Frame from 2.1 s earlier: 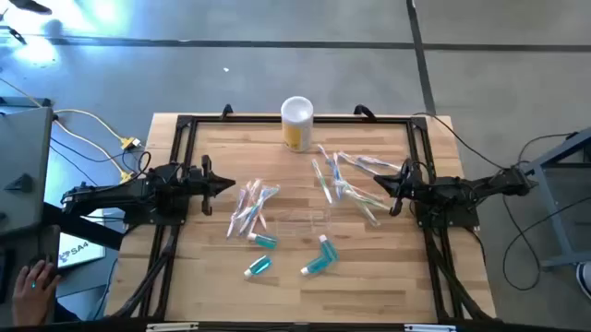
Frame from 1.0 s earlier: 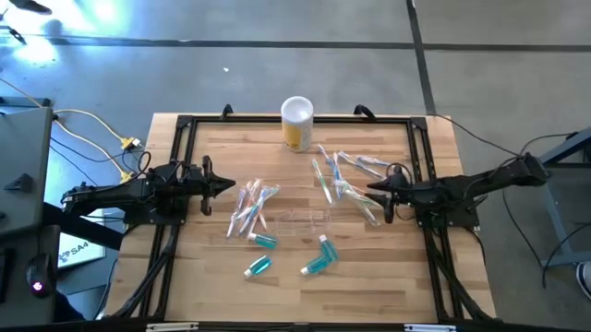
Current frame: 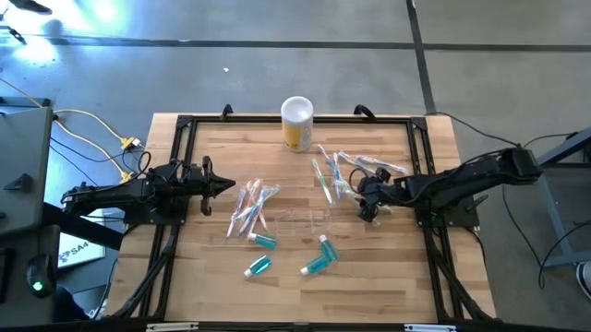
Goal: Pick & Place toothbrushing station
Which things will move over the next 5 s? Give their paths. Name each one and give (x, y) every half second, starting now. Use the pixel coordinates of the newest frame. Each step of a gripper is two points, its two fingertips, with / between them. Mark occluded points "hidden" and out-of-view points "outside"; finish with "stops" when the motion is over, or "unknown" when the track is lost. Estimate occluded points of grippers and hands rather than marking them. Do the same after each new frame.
green wrapped toothbrush: (367, 200) (367, 200) (367, 200) (365, 200) (358, 203) (350, 210) (348, 210) (328, 206) (315, 207) (314, 210) (313, 213)
robot's right gripper: (355, 198)/(360, 187) (351, 197)/(355, 187) (354, 194)/(355, 192) (353, 193)/(353, 193) (338, 199)/(338, 199) (347, 219)/(347, 218) (339, 217)/(339, 217) (315, 207)/(315, 207) (309, 204)/(309, 204) (308, 210)/(308, 208) (308, 213)/(308, 207)

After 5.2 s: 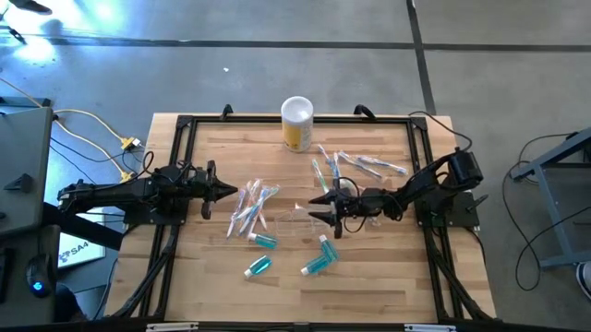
small teal mouthwash bottle: (262, 241) (262, 241) (262, 241) (262, 241) (262, 241) (263, 241) (263, 242) (261, 239) (260, 233) (283, 218) (307, 201)
robot's left gripper: (238, 192)/(238, 192) (235, 194)/(235, 195) (251, 204)/(250, 207) (266, 235)/(260, 248) (258, 233)/(253, 245) (257, 233)/(253, 245) (254, 235)/(252, 241) (251, 224)/(249, 228) (249, 222)/(246, 226) (288, 202)/(284, 202) (303, 194)/(300, 195)
robot's right gripper: (308, 213)/(309, 203) (316, 206)/(318, 192) (325, 206)/(327, 192) (327, 214)/(328, 199) (329, 223)/(329, 208) (329, 224)/(329, 209) (329, 224)/(329, 209) (329, 224)/(329, 209) (332, 234)/(329, 220) (327, 217)/(326, 205) (326, 205)/(328, 192)

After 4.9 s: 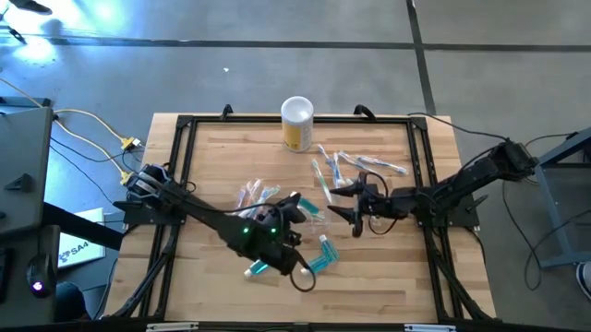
small teal mouthwash bottle: (305, 203) (313, 198) (315, 203) (319, 206) (329, 198) (334, 207) stops
robot's left gripper: (300, 194)/(297, 195) (306, 190)/(303, 191) (307, 192)/(304, 193) (312, 195)/(306, 199) (299, 186)/(299, 194) (315, 195)/(316, 212) (323, 196)/(323, 213) (323, 192)/(324, 208) (322, 191)/(324, 207) (328, 196)/(329, 212) (329, 196)/(330, 211)
robot's right gripper: (327, 205)/(329, 192) (314, 207)/(317, 193) (311, 211)/(312, 201) (312, 210)/(312, 206) (327, 201)/(328, 197) (331, 211)/(332, 206) (331, 209)/(332, 205) (330, 207)/(331, 203) (331, 213)/(332, 209) stops

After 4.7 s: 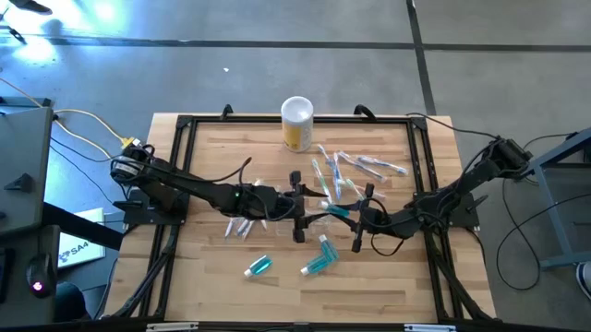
small teal mouthwash bottle: (334, 209) (334, 210) (332, 211) (302, 220) (293, 221) (298, 217) (303, 212) hidden hidden hidden hidden
robot's left gripper: (328, 195)/(330, 211) (330, 203)/(330, 211) (328, 207)/(327, 214) (296, 217)/(295, 224) (292, 216)/(291, 222) (300, 208)/(299, 214) (302, 208)/(301, 214) (303, 206)/(302, 211) (305, 206)/(303, 211) (307, 200)/(303, 214) (307, 199)/(302, 212)
robot's right gripper: (330, 212)/(332, 208) (330, 213)/(331, 208) (331, 214)/(335, 200) (342, 212)/(352, 192) (342, 212)/(352, 192) (342, 212)/(352, 193) (342, 212)/(352, 192) (339, 212)/(348, 193) stops

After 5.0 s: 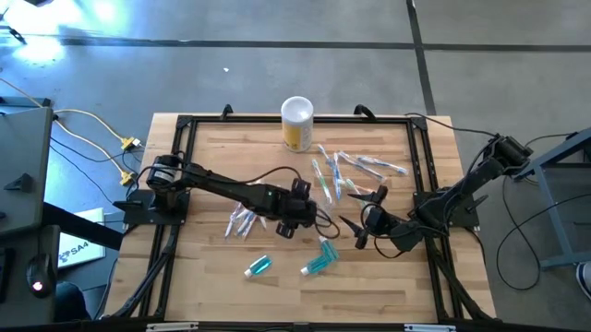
blue wrapped toothbrush: (254, 210) (254, 210) (254, 210) (254, 210) (254, 210) (254, 210) (254, 210) (254, 210) (254, 209) (255, 204) (265, 198)
robot's left gripper: (307, 199)/(302, 212) (295, 192)/(291, 206) (260, 193)/(258, 208) (258, 192)/(260, 207) (262, 197)/(267, 210) (258, 191)/(266, 203) (259, 194)/(267, 204) (256, 195)/(264, 205) (259, 199)/(260, 201) (261, 195)/(261, 195) (268, 181)/(268, 181)

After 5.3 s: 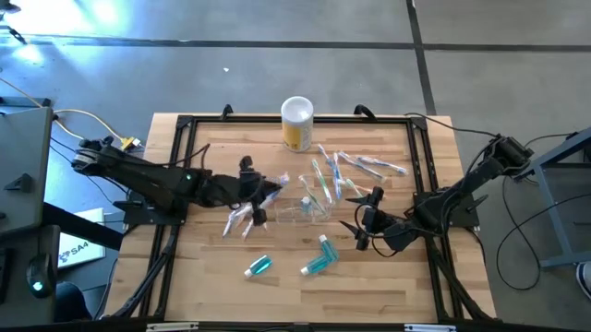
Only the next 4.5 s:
blue wrapped toothbrush: (272, 195) (277, 193) (283, 198) (286, 198) (290, 198) stops
robot's left gripper: (283, 187)/(283, 187) (281, 186)/(281, 186) (287, 194)/(287, 194) (290, 201)/(290, 201) (288, 199)/(289, 202) (286, 194)/(288, 207) (274, 208)/(273, 220) (267, 230)/(265, 242) (264, 234)/(262, 247) (264, 234)/(262, 247)
robot's right gripper: (339, 219)/(346, 200) (339, 219)/(345, 199) (337, 214)/(344, 195) (336, 216)/(343, 196) (339, 245)/(337, 224) (334, 246)/(334, 228) (323, 247)/(326, 232) (315, 243)/(322, 230) (318, 238)/(326, 226) (316, 243)/(323, 232)

